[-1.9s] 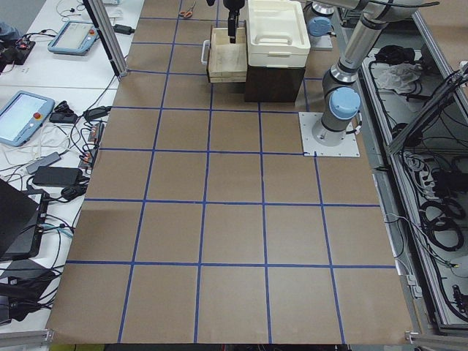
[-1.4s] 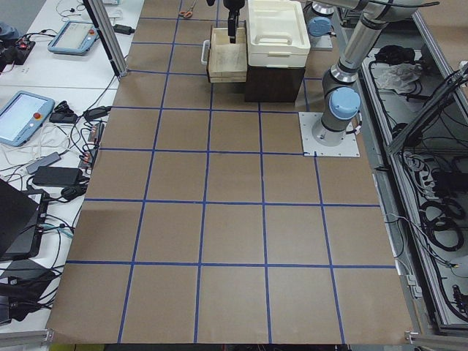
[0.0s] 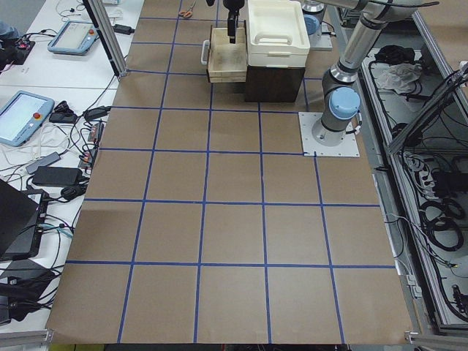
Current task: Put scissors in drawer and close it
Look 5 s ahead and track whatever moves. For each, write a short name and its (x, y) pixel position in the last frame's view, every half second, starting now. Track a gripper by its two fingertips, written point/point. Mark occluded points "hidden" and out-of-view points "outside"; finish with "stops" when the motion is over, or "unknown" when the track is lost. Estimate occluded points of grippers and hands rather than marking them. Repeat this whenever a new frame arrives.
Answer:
orange-handled scissors: (188, 12) (188, 12) (188, 12) (188, 12) (188, 12) (188, 12) (188, 12) (188, 12) (189, 12) (192, 7) (193, 1)
robot's right gripper: outside outside outside (201, 0)/outside (198, 4)/(185, 0) (199, 7)/(187, 4) (200, 10)/(188, 7) (199, 11)/(188, 9) (198, 12)/(191, 10) (197, 8)/(192, 7) outside

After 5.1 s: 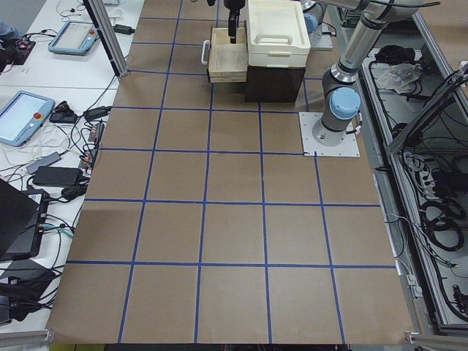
orange-handled scissors: (194, 0) (201, 4) (209, 9) (217, 21) (222, 36) (224, 45) (224, 54) (224, 59) stops
robot's left gripper: (233, 44)/(235, 29) (233, 44)/(236, 29) (233, 44)/(236, 29) (233, 44)/(236, 29) (233, 44)/(236, 29) (233, 44)/(236, 29) (233, 44)/(236, 29) (233, 44)/(236, 29) (231, 44)/(233, 30) (214, 48)/(217, 33) (200, 48)/(202, 34)
robot's right gripper: outside outside outside (225, 17)/(219, 17) (229, 37)/(224, 37) (230, 44)/(224, 44) (230, 46)/(224, 46) (232, 44)/(221, 44) (224, 27)/(209, 22) (214, 4)/outside outside

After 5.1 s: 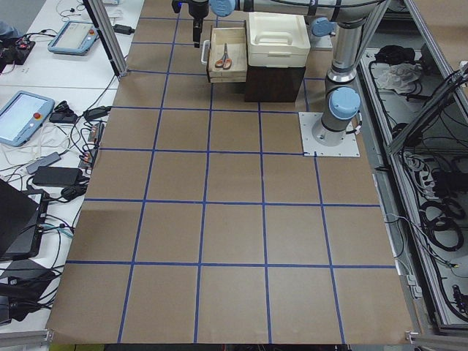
orange-handled scissors: (224, 59) (224, 59) (224, 59) (224, 59) (224, 59) (224, 59) (224, 59) (226, 59) (232, 59) (238, 59) hidden
wooden drawer with white handle: (227, 55) (227, 55) (227, 55) (227, 55) (227, 55) (227, 55) (227, 55) (230, 55) (236, 54) (243, 54) (252, 54)
robot's left gripper: (198, 48)/(200, 33) (188, 52)/(189, 38) (183, 55)/(183, 41) (187, 61)/(188, 48) (191, 67)/(192, 54) (197, 70)/(199, 58) (199, 71)/(201, 59) (204, 70)/(205, 58) (209, 66)/(210, 54) (216, 63)/(216, 50) (226, 63)/(226, 50)

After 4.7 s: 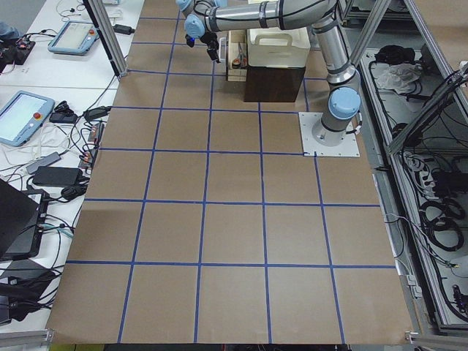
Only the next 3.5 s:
wooden drawer with white handle: (245, 54) (255, 54) (262, 53) stops
robot's left gripper: (220, 62)/(219, 50) (230, 63)/(229, 51) (236, 63)/(236, 50) (236, 64)/(236, 51) (233, 62)/(233, 50) (214, 55)/(215, 42) (219, 39)/(218, 25) (234, 38)/(233, 22)

